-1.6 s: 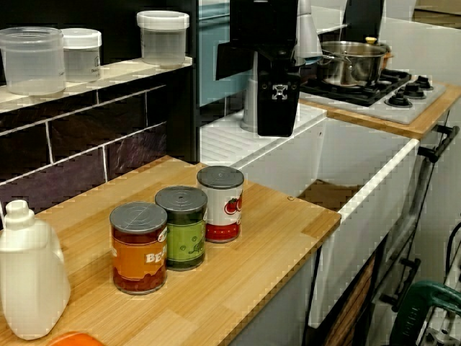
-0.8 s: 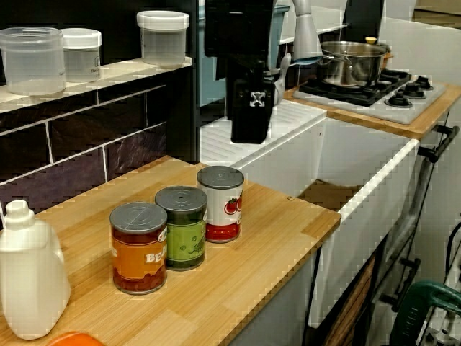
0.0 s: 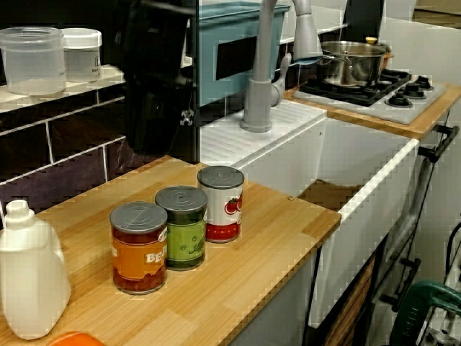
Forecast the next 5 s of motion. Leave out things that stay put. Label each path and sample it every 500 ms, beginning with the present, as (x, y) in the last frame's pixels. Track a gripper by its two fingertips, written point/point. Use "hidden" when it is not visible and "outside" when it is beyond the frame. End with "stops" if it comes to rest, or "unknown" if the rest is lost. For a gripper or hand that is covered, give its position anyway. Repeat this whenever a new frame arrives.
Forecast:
orange beans can: (139, 248) (139, 248) (139, 248) (139, 248) (137, 251) (133, 254) (130, 257) stops
green peas can: (181, 228) (181, 228) (181, 228) (191, 232) (199, 238) (206, 244) (214, 251) stops
black robot gripper: (151, 154)/(144, 151) (143, 173)/(136, 170) (134, 192)/(128, 190) (150, 215)/(143, 212) (163, 225)/(156, 222) (175, 231)/(168, 229) (187, 238)/(179, 235) (175, 264)/(168, 261) (164, 290)/(156, 288) (158, 312)/(150, 309) (176, 316)/(168, 313)

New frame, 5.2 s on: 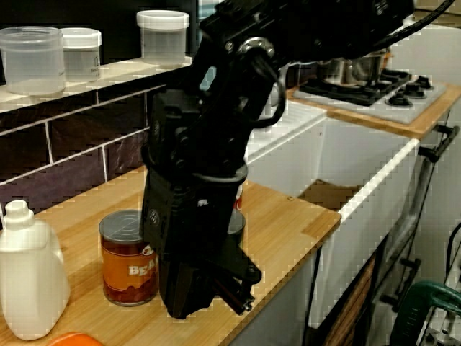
orange beans can: (130, 257) (130, 257) (124, 253) (110, 243) (102, 236) (96, 229) (90, 223) (94, 216) (105, 211) (112, 207) (105, 213)
black robot gripper: (183, 318)/(175, 314) (175, 326)/(167, 321) (163, 323)/(155, 319) (145, 306)/(137, 302) (144, 299)/(137, 296) (148, 296)/(141, 292) (152, 292)/(145, 288) (159, 293)/(152, 290) (168, 298)/(161, 295) (178, 305)/(171, 301) (191, 318)/(184, 314)

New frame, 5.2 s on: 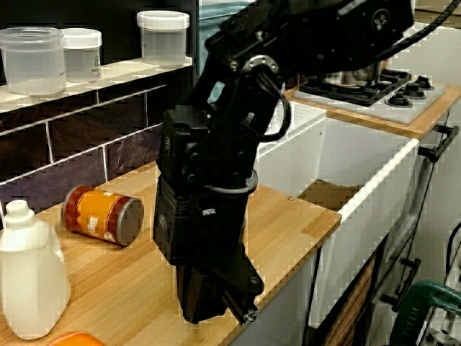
orange beans can: (102, 216) (96, 220) (97, 220) (107, 212) (107, 211) (97, 220) (102, 216) (111, 208) stops
green peas can: (216, 251) (216, 251) (216, 251) (216, 251) (216, 251) (216, 251) (216, 251) (199, 245) (183, 242) (166, 240) (149, 237)
red and white tomato can: hidden hidden hidden hidden (220, 204) (220, 204) (220, 204) (220, 204) (219, 201) (217, 198) (216, 194)
black robot gripper: (197, 323)/(189, 319) (207, 322)/(201, 318) (223, 320)/(217, 315) (246, 315)/(240, 311) (270, 311)/(265, 306) (288, 307)/(283, 302) (279, 300)/(274, 295) (236, 283)/(232, 278) (216, 271)/(214, 266) (203, 261)/(201, 256) (189, 251)/(189, 246)

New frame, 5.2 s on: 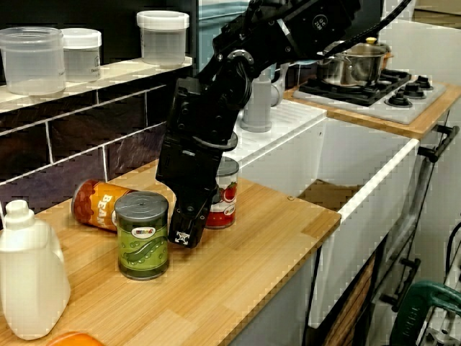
green peas can: (143, 236) (125, 237) (107, 238) (95, 239) stops
red and white tomato can: (215, 192) (215, 192) (215, 192) (215, 192) (215, 192) (215, 192) (222, 189) (237, 179) stops
black robot gripper: (183, 247)/(184, 241) (166, 251)/(167, 246) (149, 256)/(150, 250) (137, 254)/(138, 248) (139, 253)/(140, 247) (144, 253)/(145, 248) (174, 248)/(176, 243) (245, 235)/(246, 230) (245, 228)/(246, 223) (226, 221)/(228, 216) (208, 215)/(210, 210)

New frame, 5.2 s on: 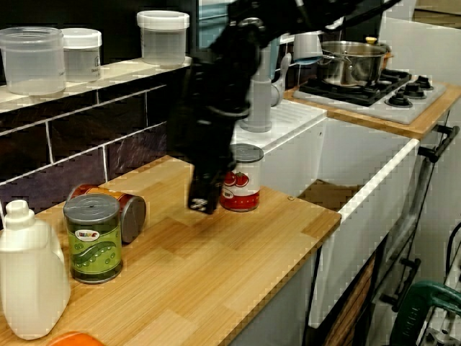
black robot gripper: (201, 213)/(202, 208) (198, 221)/(200, 216) (230, 225)/(231, 220) (313, 222)/(314, 217) (285, 213)/(286, 208) (229, 202)/(231, 197) (183, 200)/(187, 191) (149, 209)/(160, 191) (116, 218)/(133, 191) (107, 221)/(128, 195) (101, 223)/(124, 198)

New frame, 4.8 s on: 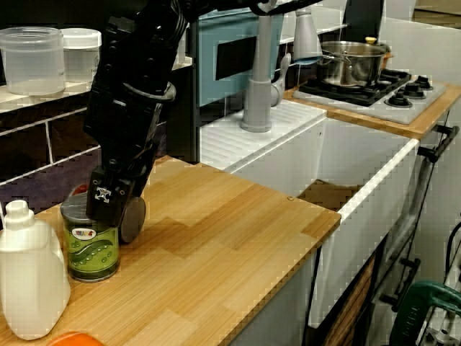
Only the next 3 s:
green peas can: (91, 237) (90, 237) (90, 237) (86, 238) (80, 239) (75, 239) (72, 238)
black robot gripper: (102, 223)/(126, 197) (98, 224)/(122, 198) (94, 226)/(118, 199) (87, 228)/(112, 200) (79, 231)/(104, 201) (72, 233)/(97, 202) (71, 233)/(96, 202)

